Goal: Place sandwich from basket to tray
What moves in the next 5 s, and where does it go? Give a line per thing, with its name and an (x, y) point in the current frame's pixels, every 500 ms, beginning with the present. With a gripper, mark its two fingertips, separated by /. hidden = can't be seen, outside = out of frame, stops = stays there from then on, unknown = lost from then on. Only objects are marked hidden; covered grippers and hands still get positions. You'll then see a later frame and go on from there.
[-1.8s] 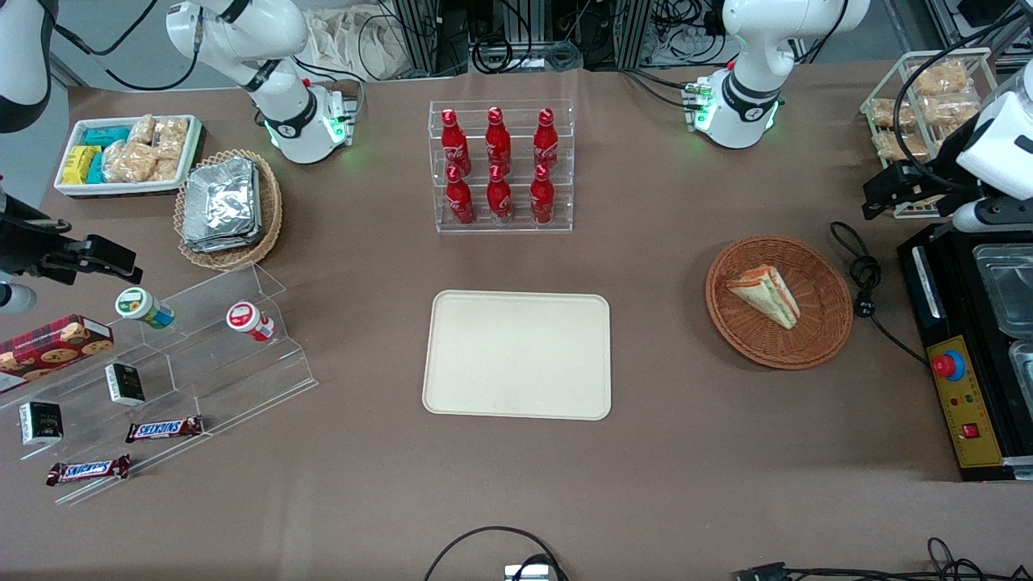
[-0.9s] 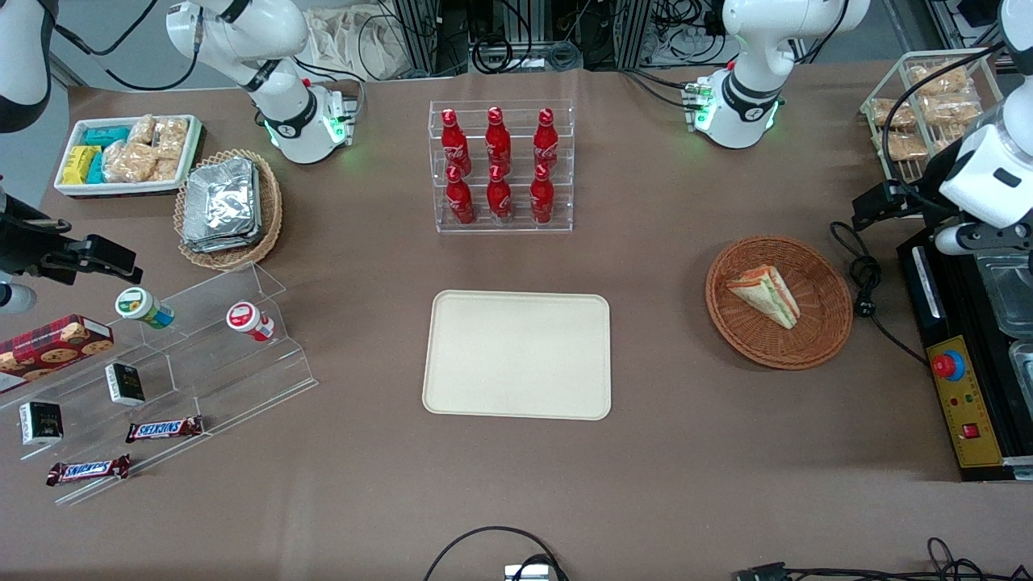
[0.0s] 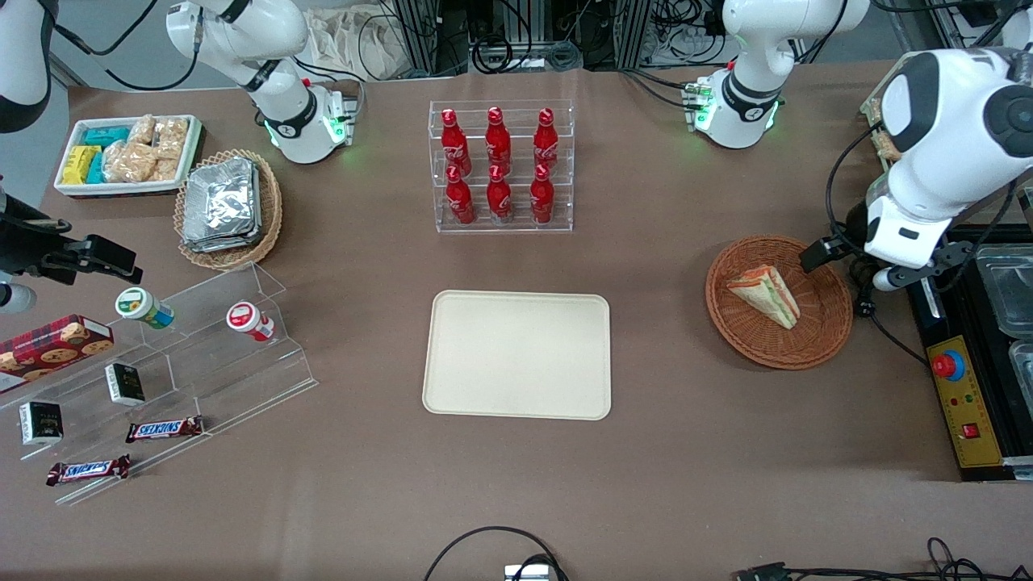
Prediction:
triangular sandwich: (767, 295) (767, 295) (767, 295) (767, 295) (767, 295) (767, 296) (769, 298) (771, 297) (766, 293) (737, 297) (700, 295)
gripper: (807, 268)/(853, 248) (787, 278)/(826, 256) (774, 283)/(809, 260) (762, 294)/(794, 270) (745, 300)/(774, 277) (743, 300)/(771, 278) (751, 296)/(764, 287) (759, 288)/(770, 282) (767, 277)/(780, 273) (747, 276)/(761, 276) (691, 272)/(704, 274)

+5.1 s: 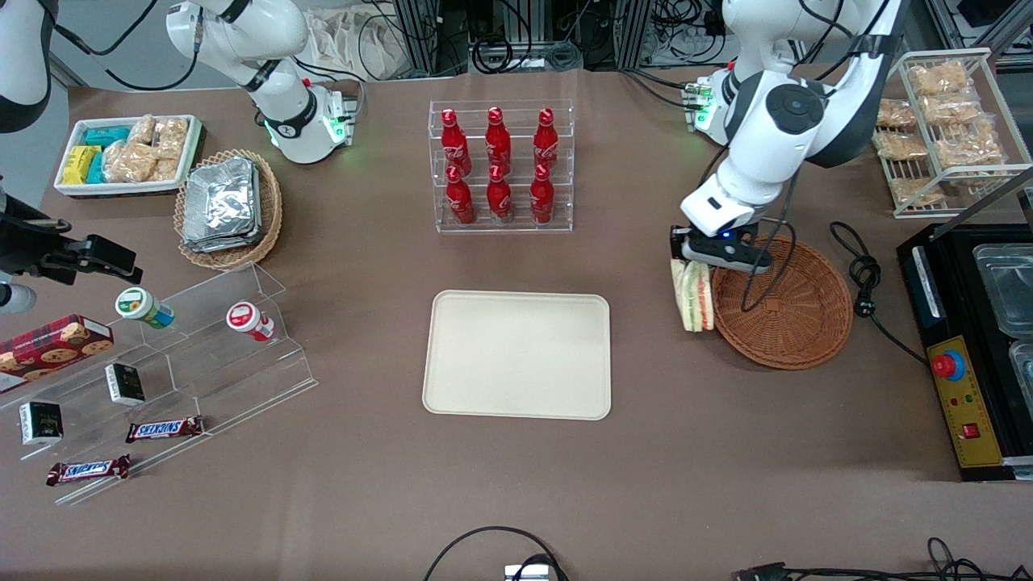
triangular sandwich: (692, 294) (635, 322) (596, 344) (582, 351) (577, 353) stops
gripper: (684, 271)/(696, 274) (618, 290)/(631, 294) (589, 313)/(601, 317) (576, 323)/(589, 327) (571, 326)/(585, 331) (559, 324)/(592, 335) (552, 329)/(595, 337) (576, 330)/(624, 332) (653, 327)/(707, 321) (737, 316)/(794, 303) (790, 283)/(853, 273)

